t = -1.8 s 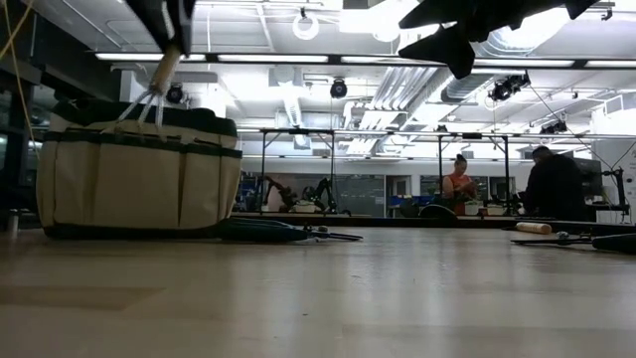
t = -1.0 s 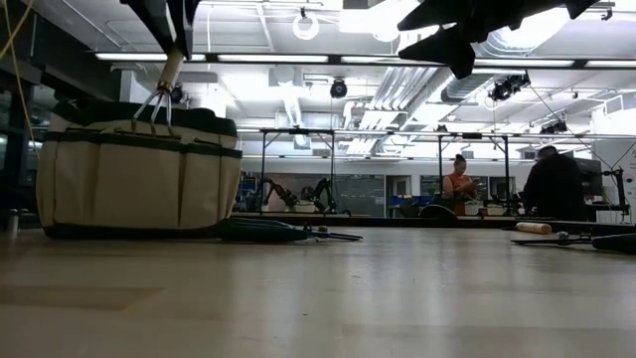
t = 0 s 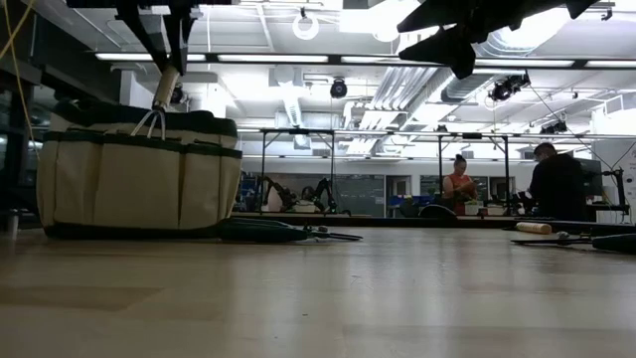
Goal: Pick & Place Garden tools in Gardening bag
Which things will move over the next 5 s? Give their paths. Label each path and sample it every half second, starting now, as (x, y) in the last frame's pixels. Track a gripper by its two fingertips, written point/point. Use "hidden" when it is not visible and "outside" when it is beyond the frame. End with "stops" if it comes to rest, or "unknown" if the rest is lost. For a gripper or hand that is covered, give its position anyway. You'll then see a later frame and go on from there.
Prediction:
wooden-handled hand rake: (159, 107) (158, 116) (158, 113) (161, 111) (155, 128) (148, 135) (155, 132) stops
robot's left gripper: (171, 76)/(180, 76) (168, 86)/(177, 86) (173, 74)/(182, 73) (180, 70)/(188, 70) (175, 94)/(183, 95) (160, 110)/(173, 114) (153, 93)/(187, 99) (157, 59)/(190, 55) (165, 48)/(197, 42) (174, 23)/(199, 17) (178, 10)/(196, 3)
robot's right gripper: (395, 31)/(398, 55) (395, 31)/(398, 55) (395, 32)/(398, 56) (395, 33)/(398, 57) (396, 33)/(398, 57) (396, 33)/(398, 57) (396, 33)/(398, 57) (397, 29)/(398, 53) (432, 78)/(436, 104) (478, 122)/(499, 145) (483, 166)/(522, 186)

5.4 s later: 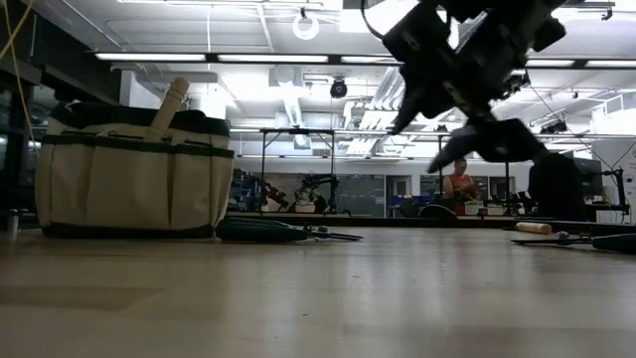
green-handled pruning shears: (286, 231) (286, 231) (286, 231) (286, 231) (286, 231) (286, 231) (288, 231) (314, 227) (349, 209) (353, 176) (337, 134)
robot's left gripper: (170, 0)/outside outside (165, 1)/outside (158, 3)/outside (156, 3)/outside (153, 5)/outside (153, 6)/outside (153, 6)/outside (154, 5)/outside outside outside
robot's right gripper: (391, 135)/(422, 169) (321, 120)/(333, 144) (320, 186)/(316, 186) (313, 215)/(308, 211) (314, 235)/(310, 230) (319, 245)/(316, 242) (333, 254)/(333, 253) (327, 202)/(327, 202) (325, 116)/(325, 116) (331, 49)/(331, 49) (328, 3)/(328, 4)

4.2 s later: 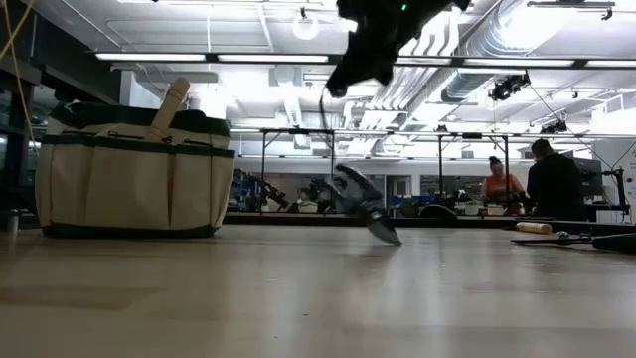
green-handled pruning shears: (363, 202) (347, 159) (331, 117) (315, 75) (315, 71) (316, 67) (316, 65) (316, 67) (313, 67) (301, 72) (248, 65)
robot's left gripper: (160, 2)/outside outside outside outside outside outside outside outside outside outside outside
robot's right gripper: (329, 84)/(329, 84) (332, 33)/(332, 33) outside outside outside outside outside outside outside outside outside

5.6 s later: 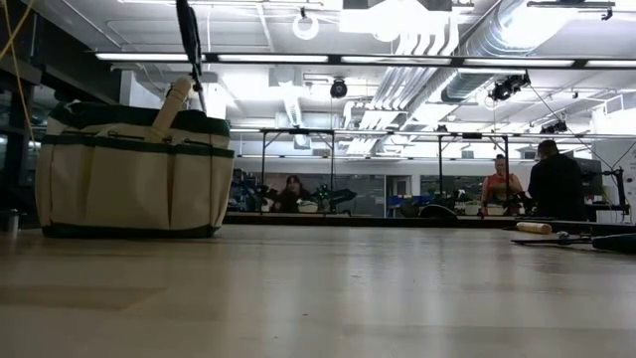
green-handled pruning shears: (192, 49) (145, 39) (90, 43) (89, 42) (71, 45) (39, 43) (40, 43) (41, 63) (31, 56) (51, 50) (46, 80)
robot's right gripper: outside outside outside outside outside/(347, 9) stops

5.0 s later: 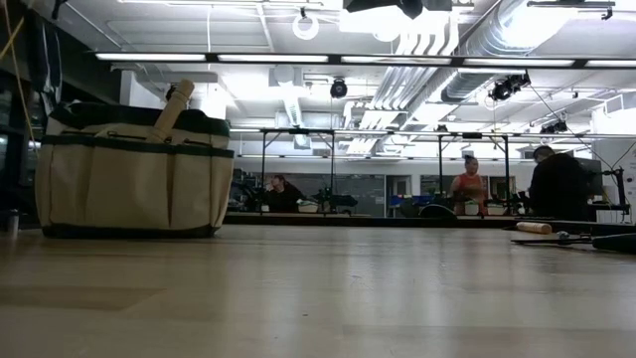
green-handled pruning shears: (46, 80) (51, 86) (53, 93) (50, 100) (47, 106) (55, 118) (64, 127) stops
robot's left gripper: outside outside outside outside (91, 15)/(91, 15) (106, 34)/(106, 34) (116, 43)/(116, 43) (140, 34)/(140, 34) (120, 44)/(120, 44) (107, 65)/(107, 65) (116, 67)/(116, 66)

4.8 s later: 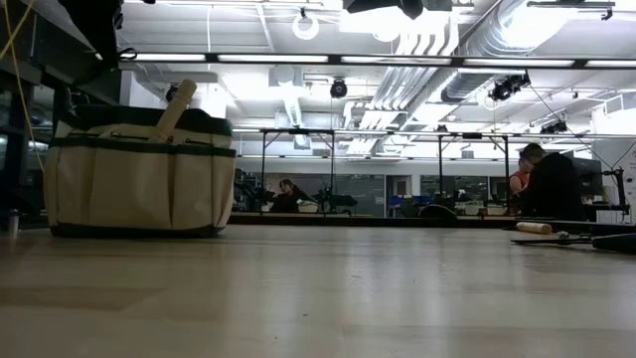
robot's left gripper: (115, 66)/(115, 66) (122, 61)/(120, 54) (136, 38)/(135, 23) (153, 29)/(156, 13) (162, 26)/(166, 11) stops
robot's right gripper: outside/(348, 11) (342, 1)/(349, 13) (343, 2)/(350, 14) (386, 30)/(394, 44) (460, 31)/(474, 43) (568, 97)/(591, 102) outside outside outside outside outside

